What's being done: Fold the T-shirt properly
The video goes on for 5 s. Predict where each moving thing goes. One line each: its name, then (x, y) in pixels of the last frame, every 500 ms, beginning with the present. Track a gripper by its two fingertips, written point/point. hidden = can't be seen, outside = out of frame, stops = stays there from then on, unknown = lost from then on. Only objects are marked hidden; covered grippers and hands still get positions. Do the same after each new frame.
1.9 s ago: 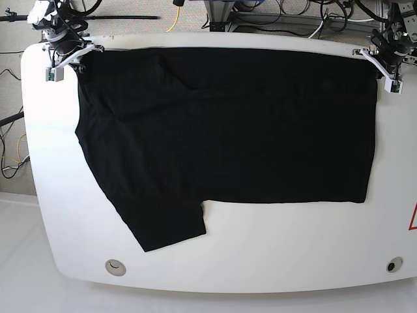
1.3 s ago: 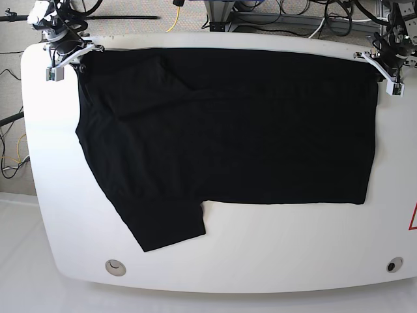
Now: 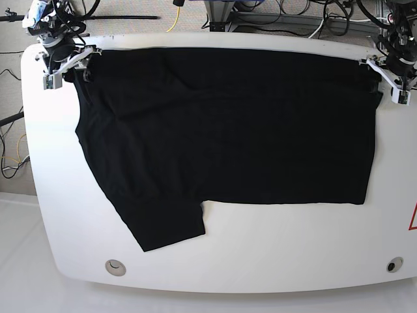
robot's left gripper: (393, 100)/(375, 96) (407, 120)/(397, 120) (415, 143)/(395, 144) (358, 136)/(342, 130) (372, 195)/(360, 193) (373, 217)/(357, 217) (376, 207)/(361, 209) (376, 204)/(362, 206) (376, 207)/(361, 209) (372, 194)/(358, 196) (373, 192)/(359, 195)
robot's right gripper: (92, 82)/(75, 82) (89, 95)/(70, 97) (84, 119)/(66, 121) (105, 125)/(91, 127) (114, 178)/(99, 180) (125, 212)/(111, 213) (136, 196)/(123, 196) (137, 200)/(124, 200) (135, 202)/(122, 200) (134, 200)/(121, 198) (135, 203)/(121, 202)

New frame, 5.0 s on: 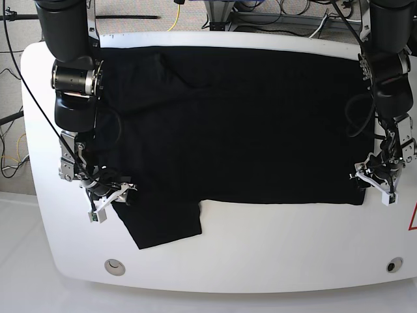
robot's left gripper: (373, 192)/(359, 195) (374, 192)/(359, 194) (373, 192)/(359, 194) (375, 193)/(361, 195) (389, 193)/(375, 198) (382, 191)/(368, 194) (380, 194)/(366, 197) (384, 190)/(370, 194) (380, 186)/(366, 190) (378, 185)/(364, 188) (378, 183)/(364, 186)

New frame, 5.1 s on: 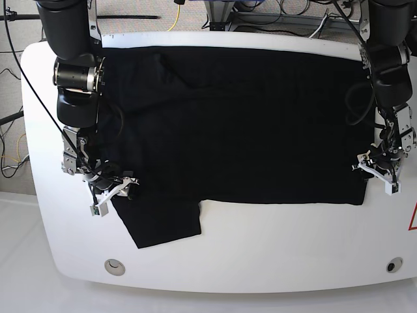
robot's left gripper: (377, 183)/(364, 186) (372, 186)/(361, 189) (368, 188)/(356, 190) (369, 190)/(355, 193) (373, 190)/(355, 194) (374, 186)/(363, 188) (379, 186)/(366, 189) (377, 184)/(361, 188) (372, 184)/(361, 187) (367, 185)/(364, 186) (370, 186)/(358, 188)

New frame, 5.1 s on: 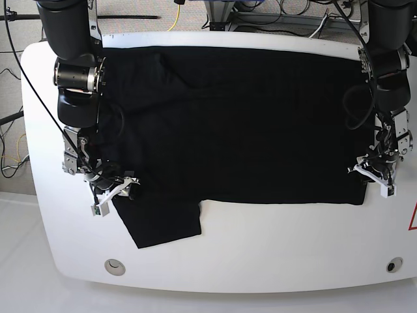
robot's left gripper: (368, 186)/(361, 187) (365, 187)/(364, 187) (364, 186)/(364, 187) (364, 186)/(363, 186) (364, 186)/(363, 186) (364, 185)/(363, 185) (364, 186)/(363, 186) (364, 188)/(364, 188) (363, 197)/(362, 197) (360, 185)/(359, 185) (363, 175)/(363, 175)
robot's right gripper: (139, 197)/(126, 195) (136, 198)/(123, 196) (106, 199)/(91, 199) (113, 197)/(98, 196) (129, 202)/(114, 202) (120, 197)/(119, 197) (121, 197)/(120, 197) (125, 202)/(124, 202) (116, 205)/(115, 205) (113, 197)/(112, 197) (112, 191)/(111, 191)

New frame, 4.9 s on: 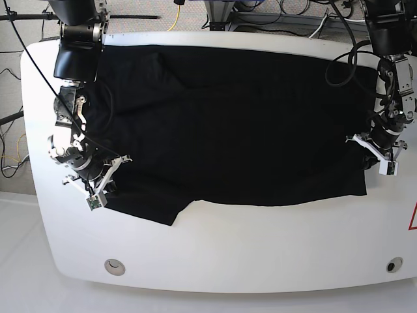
black T-shirt: (222, 128) (224, 127) (226, 118) (226, 108) (226, 102) (224, 98) stops
robot's left gripper: (363, 174)/(363, 174) (370, 179)/(370, 179) (379, 166)/(378, 166) (383, 151)/(383, 151) (387, 143)/(387, 143) (386, 136)/(385, 136) (398, 132)/(384, 129) (396, 130)/(380, 126) (384, 132)/(366, 127) stops
robot's right gripper: (114, 190)/(113, 190) (108, 181)/(107, 181) (111, 158)/(110, 159) (112, 144)/(111, 144) (101, 137)/(100, 137) (102, 123)/(101, 123) (109, 119)/(94, 125) (112, 122)/(93, 128) (129, 138)/(102, 148) (137, 158)/(111, 165) (138, 159)/(118, 161)

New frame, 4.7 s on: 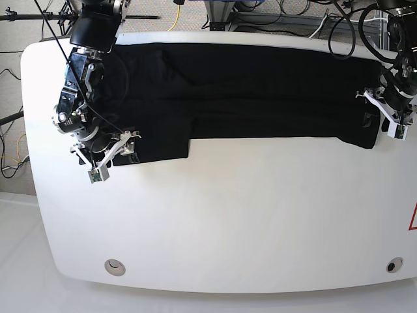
robot's left gripper: (382, 134)/(365, 130) (384, 135)/(367, 130) (380, 132)/(363, 128) (374, 128)/(357, 124) (377, 130)/(360, 126) (379, 134)/(362, 130) stops
robot's right gripper: (136, 161)/(113, 165) (139, 158)/(119, 160) (143, 158)/(122, 159) (146, 169)/(126, 168) (146, 165)/(125, 166) (136, 176)/(119, 175) (123, 184)/(107, 180) (130, 193)/(112, 189) (134, 185)/(123, 183) (137, 181)/(137, 181) (142, 174)/(142, 174)

